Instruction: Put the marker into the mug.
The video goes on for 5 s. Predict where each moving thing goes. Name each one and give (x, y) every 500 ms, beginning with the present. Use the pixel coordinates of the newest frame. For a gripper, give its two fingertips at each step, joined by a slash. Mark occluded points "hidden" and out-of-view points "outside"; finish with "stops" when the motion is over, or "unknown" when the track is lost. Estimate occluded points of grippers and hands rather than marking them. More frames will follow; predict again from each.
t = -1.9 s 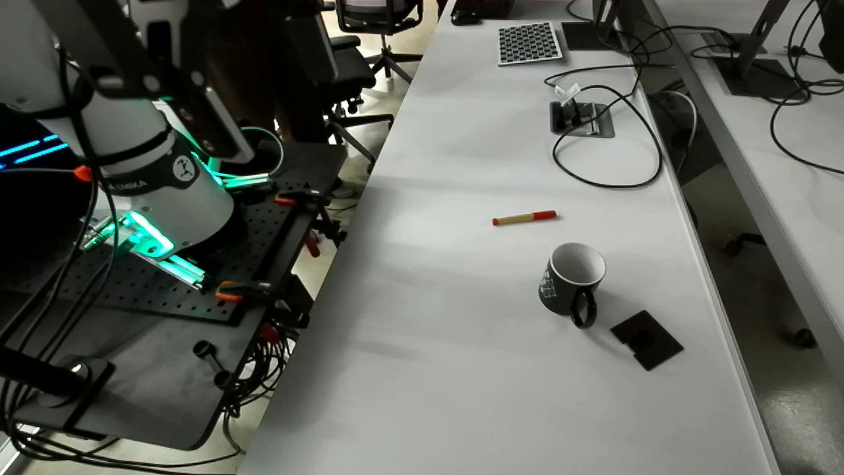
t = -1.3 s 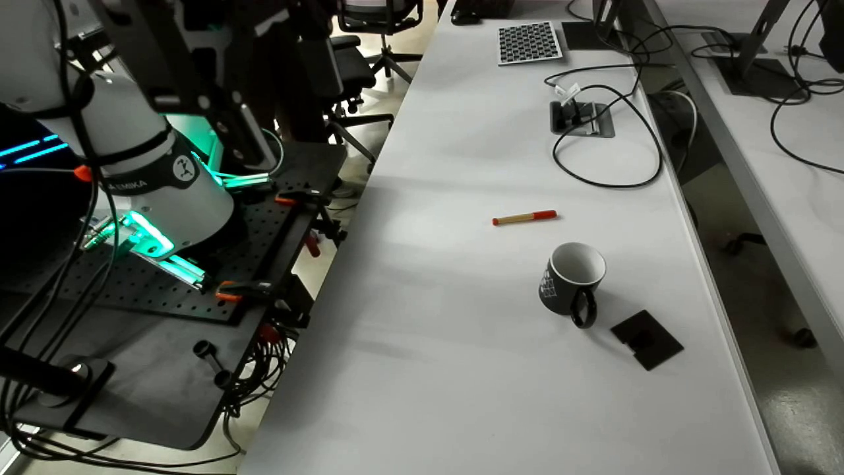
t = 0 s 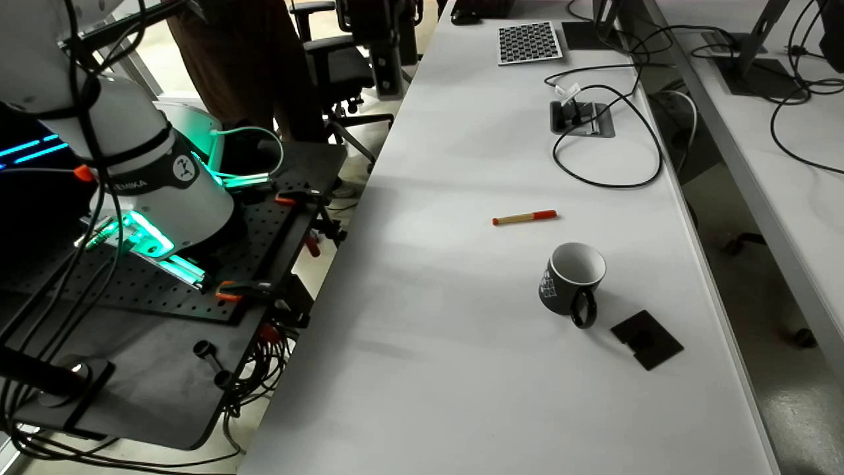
gripper: (395, 103)/(410, 71) (436, 105)/(442, 79) (438, 106)/(444, 79) (453, 112)/(450, 87) (471, 110)/(458, 88) (505, 124)/(488, 102) (504, 123)/(487, 102) (503, 128)/(484, 108) (526, 127)/(504, 107) (538, 177)/(520, 152) (542, 181)/(524, 156)

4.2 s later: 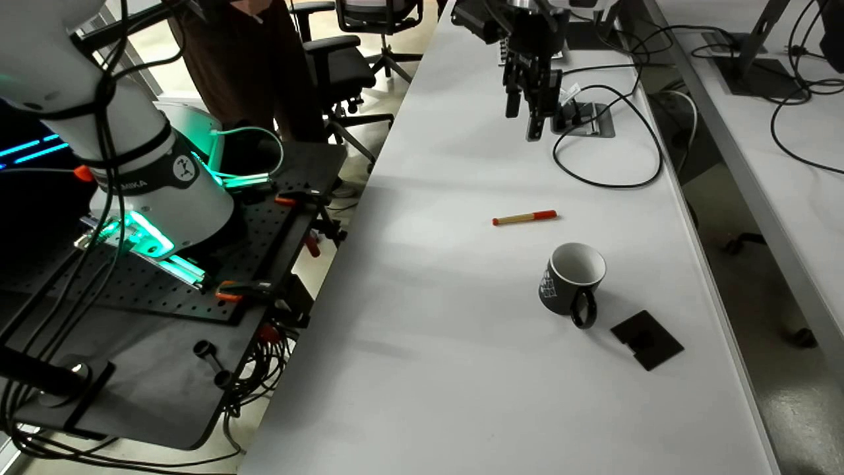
gripper: (534, 142)/(513, 120) (541, 182)/(522, 157) (541, 183)/(522, 158) (533, 192)/(515, 168) (541, 198)/(525, 172) (542, 211)/(526, 185) (541, 221)/(526, 195) (547, 226)/(531, 200) stops

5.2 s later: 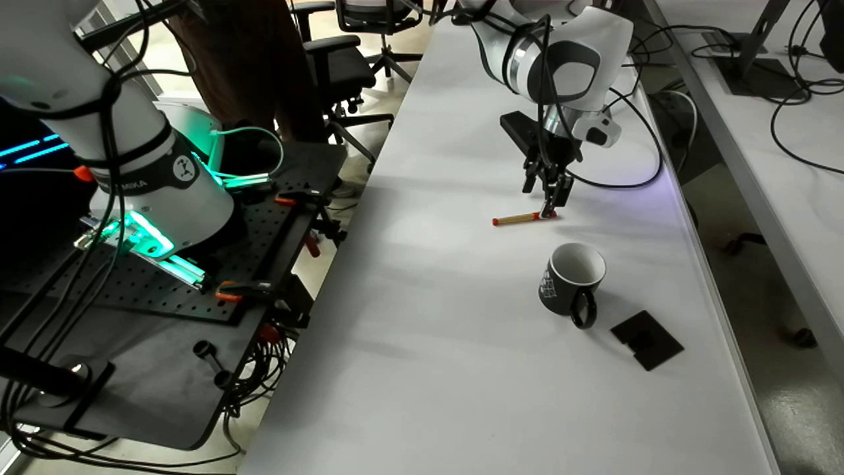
red-capped marker: (525, 218) (525, 218) (525, 218) (525, 218) (525, 218) (525, 218) (525, 217) (526, 217) (529, 215) (537, 209) (546, 201)
gripper: (543, 219)/(526, 195) (539, 213)/(525, 190) (544, 223)/(530, 199) (544, 223)/(530, 199) (543, 225)/(529, 201) (547, 226)/(534, 202) (544, 224)/(537, 211) (545, 222)/(542, 216) (550, 218)/(547, 212) (558, 212)/(556, 206) (564, 205)/(561, 199)

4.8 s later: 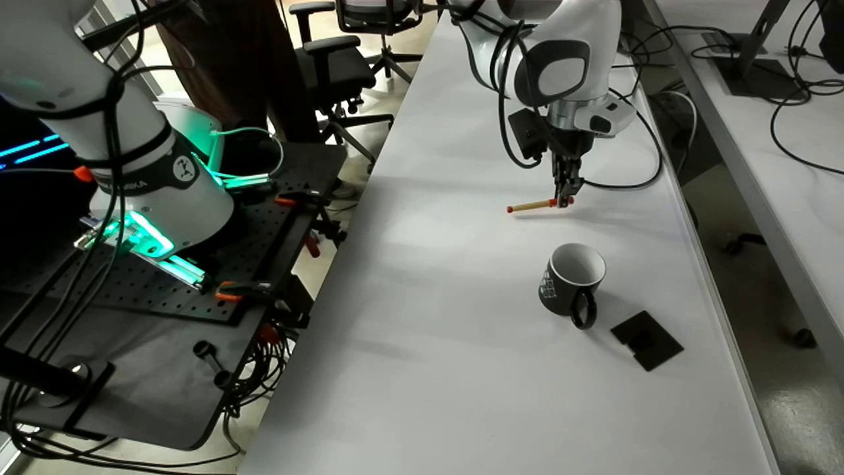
red-capped marker: (541, 205) (554, 196) (565, 189) (568, 187) (572, 185) (587, 177) (626, 157) (668, 135) (674, 135) (678, 141) (680, 164)
gripper: (562, 208)/(559, 202) (571, 198)/(568, 192) (591, 187)/(589, 181) (590, 185)/(589, 178) (590, 185)/(589, 178) (610, 173)/(608, 166) (646, 153)/(645, 145) (703, 120)/(700, 111) (708, 121)/(706, 113) (705, 127)/(703, 119) (715, 155)/(714, 146)

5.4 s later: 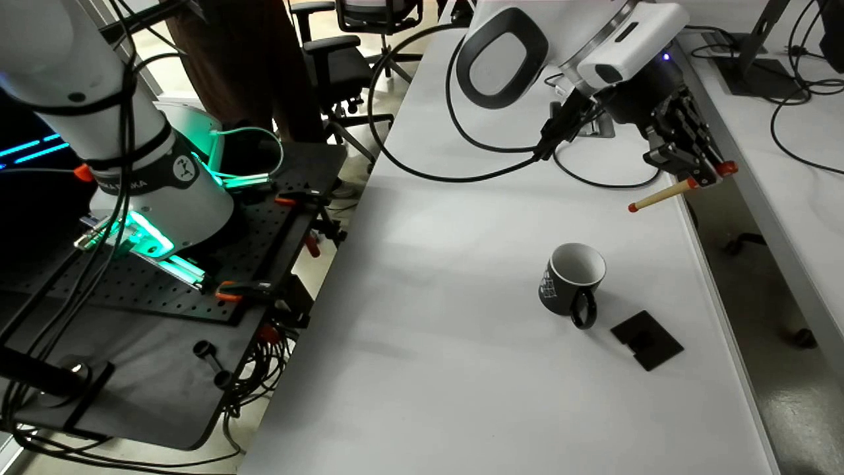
red-capped marker: (683, 187) (658, 210) (639, 228) (629, 239) (618, 249) (610, 251) (601, 248) (584, 268) stops
gripper: (714, 183)/(716, 172) (687, 215)/(692, 204) (671, 223)/(677, 213) (665, 230)/(671, 219) (642, 251)/(649, 241) (632, 254)/(639, 244) (627, 244)/(634, 234) (618, 251)/(638, 224) (608, 254)/(640, 213) stops

